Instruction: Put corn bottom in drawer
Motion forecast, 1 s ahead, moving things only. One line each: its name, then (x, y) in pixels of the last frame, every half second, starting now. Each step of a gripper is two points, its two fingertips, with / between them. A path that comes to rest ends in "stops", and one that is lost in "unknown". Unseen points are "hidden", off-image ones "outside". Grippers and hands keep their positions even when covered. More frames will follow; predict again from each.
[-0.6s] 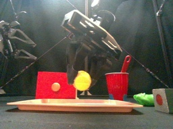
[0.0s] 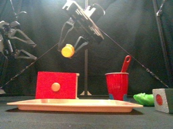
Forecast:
yellow toy corn piece: (68, 51) (58, 62) hidden
right gripper: (59, 51)/(71, 57) (51, 61)/(60, 67) (49, 63)/(60, 71)

